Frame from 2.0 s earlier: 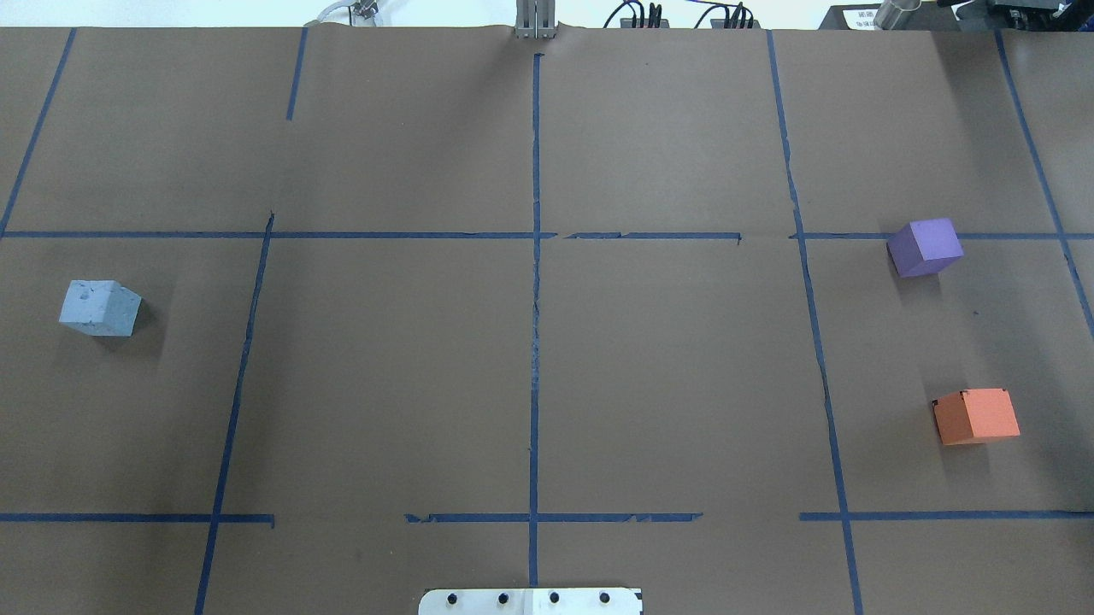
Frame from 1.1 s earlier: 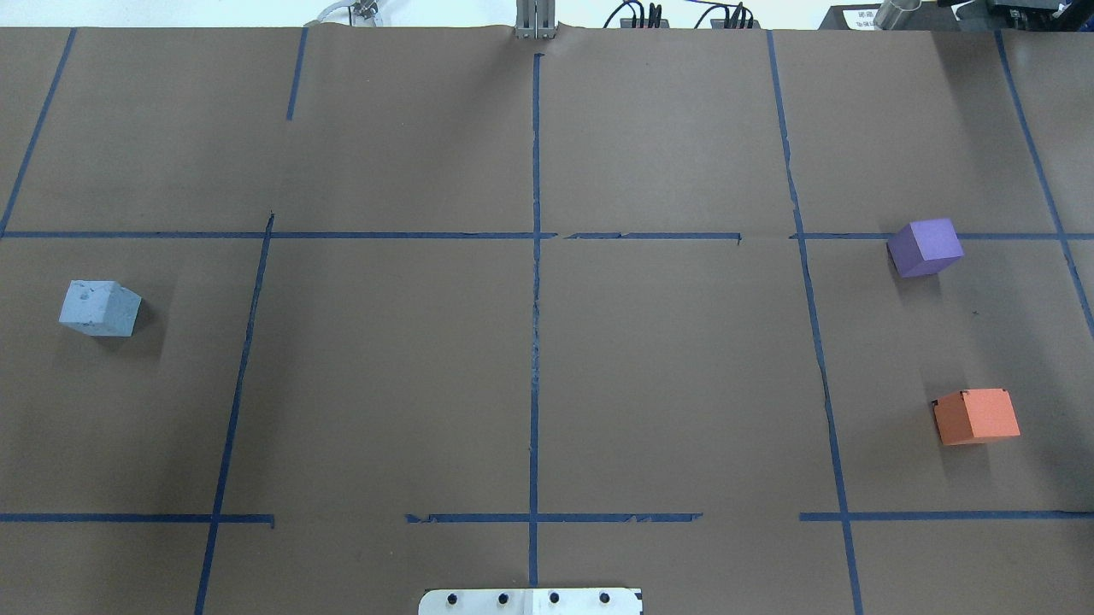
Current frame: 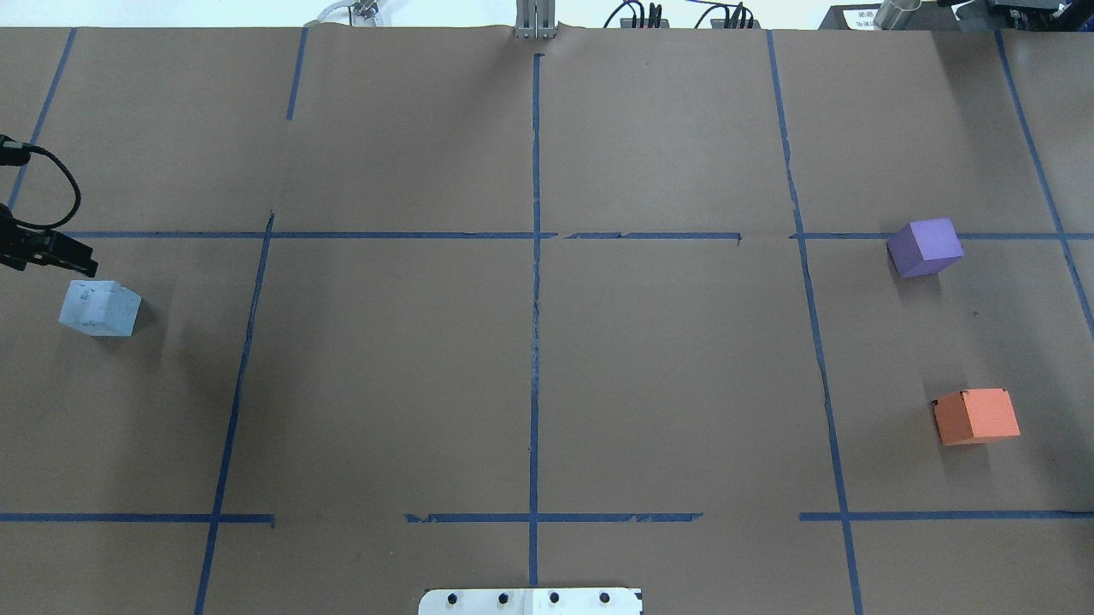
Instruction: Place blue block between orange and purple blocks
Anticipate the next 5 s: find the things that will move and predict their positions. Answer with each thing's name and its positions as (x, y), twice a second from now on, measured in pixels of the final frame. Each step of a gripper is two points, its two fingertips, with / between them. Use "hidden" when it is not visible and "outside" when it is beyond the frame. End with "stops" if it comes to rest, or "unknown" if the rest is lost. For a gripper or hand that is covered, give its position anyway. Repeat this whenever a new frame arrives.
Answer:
light blue block: (99, 307) (100, 307) (103, 307) (119, 291) (240, 241) (420, 280) (505, 312) (523, 323) stops
robot's left gripper: (26, 263)/(91, 270) (67, 295)/(129, 299) (73, 314)/(133, 318) (108, 301)/(147, 304) (229, 249)/(270, 253) (409, 290)/(449, 290) (496, 323)/(536, 321) (505, 334)/(547, 333) (467, 276)/(532, 273) (280, 219)/(352, 229) (46, 174)/(122, 195)
robot's right gripper: outside outside outside outside outside outside outside outside outside (1055, 223)/outside (820, 215)/(886, 206)

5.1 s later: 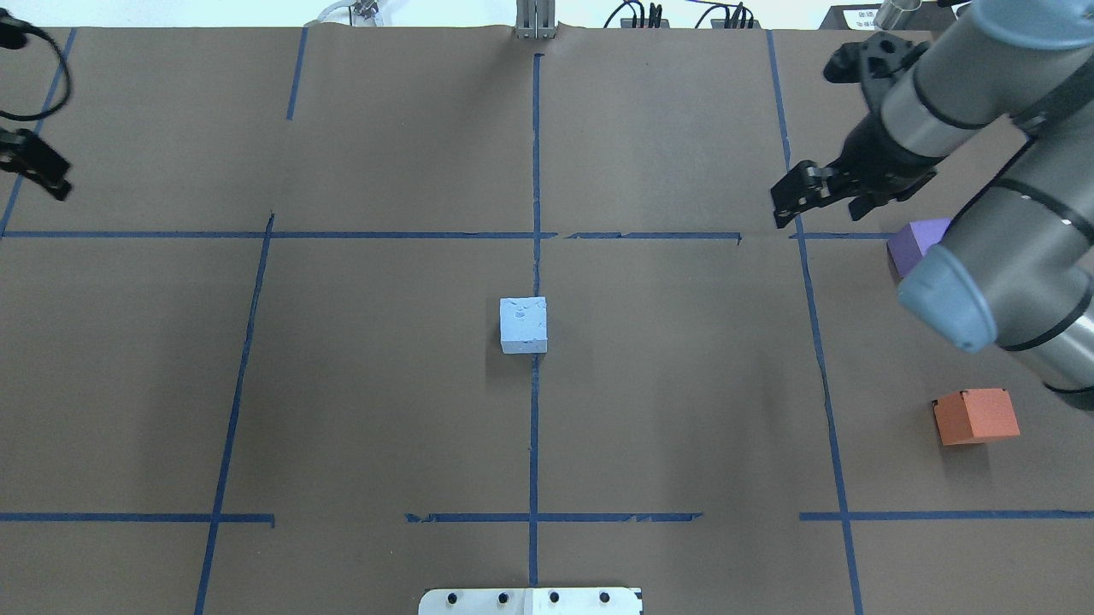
light blue block: (523, 325) (523, 325) (523, 325) (523, 325) (531, 321) (556, 310) (581, 299) (704, 280) (902, 280) (973, 306) (976, 320)
robot's left gripper: outside/(70, 193) outside outside outside outside outside outside outside stops
robot's right gripper: (784, 221)/(852, 214) (642, 263)/(714, 260) (519, 276)/(588, 276) (487, 299)/(553, 298) (499, 324)/(562, 320) (501, 326)/(558, 322) (520, 305)/(560, 304) (671, 279)/(713, 271) (881, 280)/(923, 268) (964, 317)/(1004, 307) (937, 327)/(975, 324)

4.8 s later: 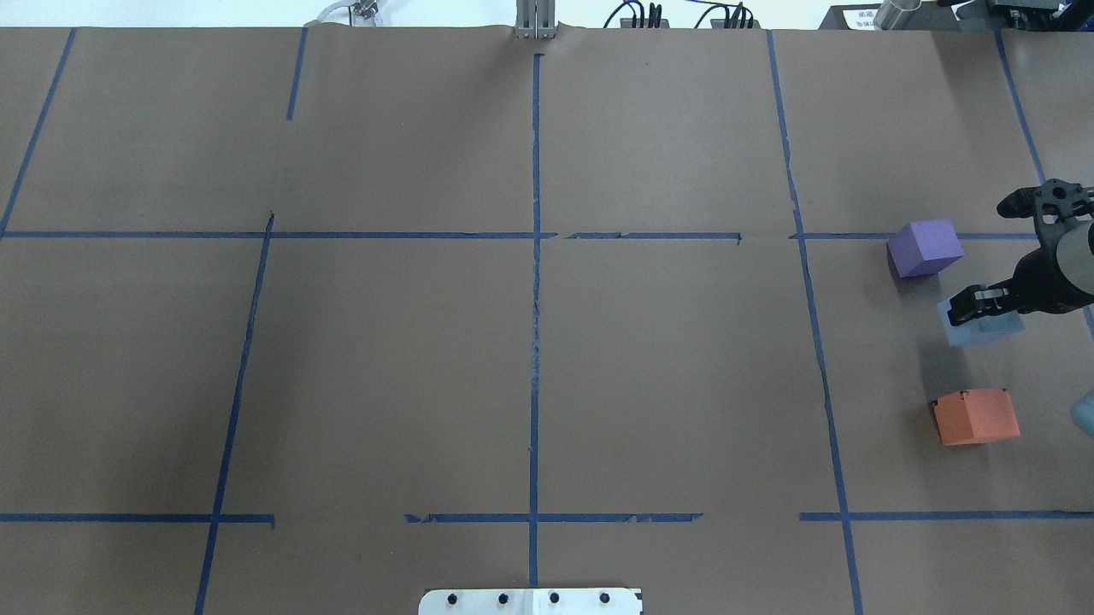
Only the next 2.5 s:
light blue block: (979, 318) (970, 324) (961, 330) (951, 336) stops
robot's right gripper: (950, 319)/(990, 315) (928, 335)/(966, 332) (921, 331)/(981, 325) (1030, 291)/(1092, 277) outside outside

